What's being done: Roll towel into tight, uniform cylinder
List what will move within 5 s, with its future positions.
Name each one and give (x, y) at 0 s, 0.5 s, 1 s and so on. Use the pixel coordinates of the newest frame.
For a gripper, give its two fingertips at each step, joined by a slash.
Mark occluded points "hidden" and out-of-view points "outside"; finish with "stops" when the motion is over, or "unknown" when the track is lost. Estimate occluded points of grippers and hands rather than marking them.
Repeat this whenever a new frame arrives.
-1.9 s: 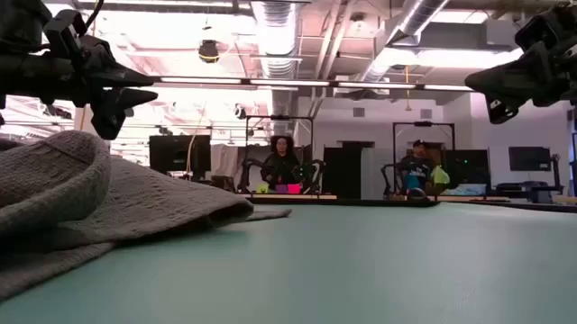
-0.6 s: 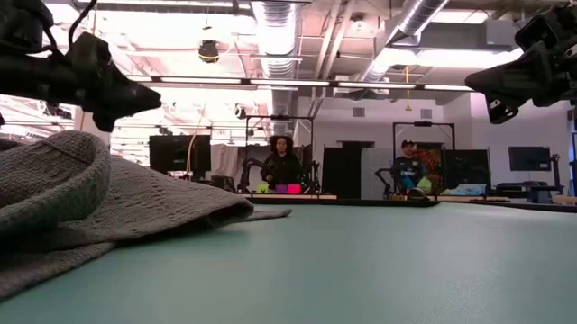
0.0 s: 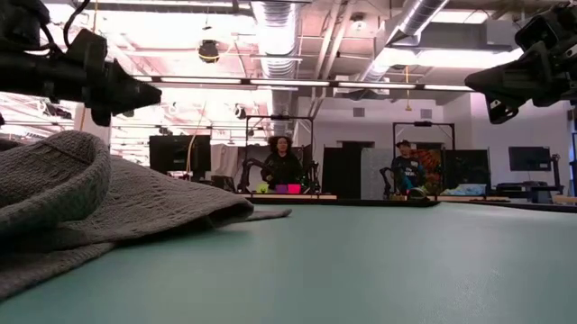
right gripper: (465, 79)/(466, 84) (465, 74)/(466, 79) (475, 1)/(478, 5) outside outside outside outside outside (95, 70)/(157, 113) (19, 194)/(103, 226) (48, 225)/(81, 239)

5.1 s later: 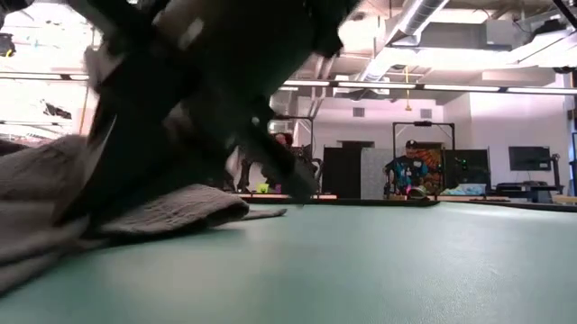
grey textured towel: (88, 205) (162, 193) (161, 193) (162, 193) (160, 193) (157, 193) (155, 193) (157, 192) (156, 191) stops
right gripper: (59, 225)/(79, 235) (296, 119)/(304, 121) (292, 123)/(301, 125) (296, 125)/(305, 128) (292, 127)/(301, 130) (282, 130)/(291, 132) (272, 131)/(281, 133) (269, 131)/(278, 133) (266, 130)/(275, 133) (263, 129)/(272, 132) (261, 126)/(270, 129)

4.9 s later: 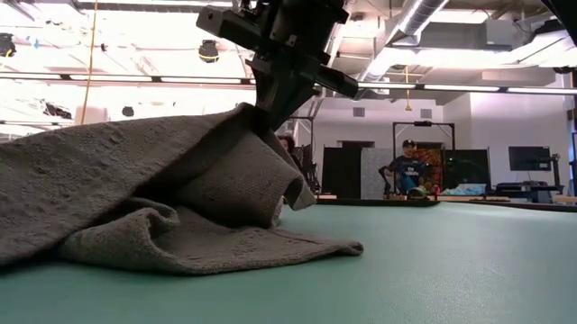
grey textured towel: (153, 189) (155, 183) (170, 124) (209, 126) (263, 117) (299, 108) (321, 102) (321, 106) (316, 108) (311, 104) (307, 100)
right gripper: (261, 129)/(270, 131) (265, 114)/(274, 117) outside outside outside outside outside outside outside outside outside

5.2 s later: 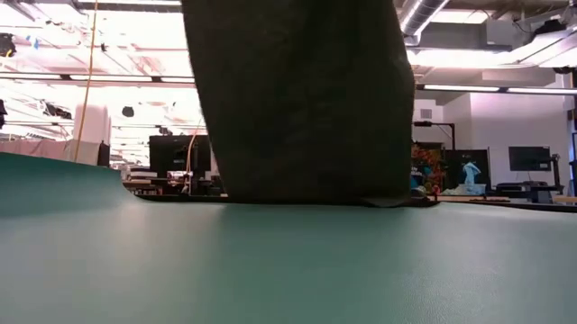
grey textured towel: (305, 99) (283, 108) (308, 115) (314, 119) (307, 125) (301, 133) (294, 144) (288, 154) (288, 158) stops

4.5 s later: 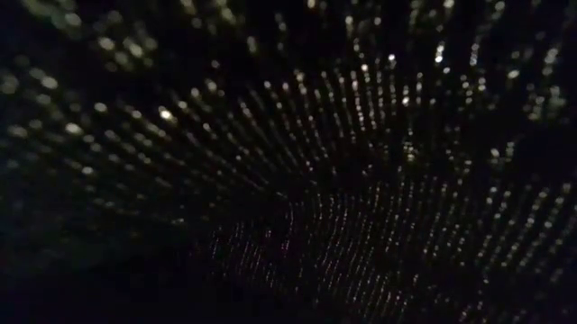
grey textured towel: (288, 162) (288, 162) (288, 162) (288, 162) (288, 162) (288, 162) (299, 180) (307, 194) (292, 157) (297, 123) (296, 132)
left gripper: outside outside outside outside outside outside outside (153, 159)/(160, 158) (216, 82)/(222, 81) (216, 53)/(222, 52) (182, 78)/(188, 77)
right gripper: outside outside outside outside outside outside outside (406, 142)/(414, 144) (367, 80)/(373, 81) (370, 38)/(376, 39) (385, 50)/(392, 52)

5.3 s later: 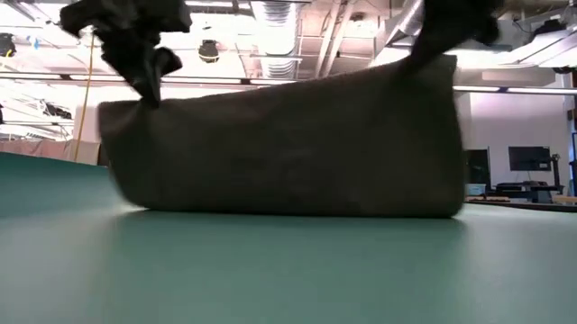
grey textured towel: (293, 148) (293, 183) (293, 221) stops
left gripper: (151, 107)/(158, 106) (91, 144)/(98, 142) (39, 135)/(74, 148) (101, 116)/(119, 118) (148, 120)/(155, 115) (171, 157)/(179, 152) (194, 195)/(202, 189) (204, 222)/(213, 215) (197, 228)/(208, 222) stops
right gripper: (399, 73)/(408, 76) (444, 142)/(456, 146) (453, 133)/(466, 138) (398, 111)/(410, 127) (379, 111)/(392, 132) (418, 144)/(433, 159) (456, 177)/(474, 187) (475, 199)/(498, 205) (472, 204)/(499, 214) (473, 221)/(499, 235) (492, 224)/(514, 252)

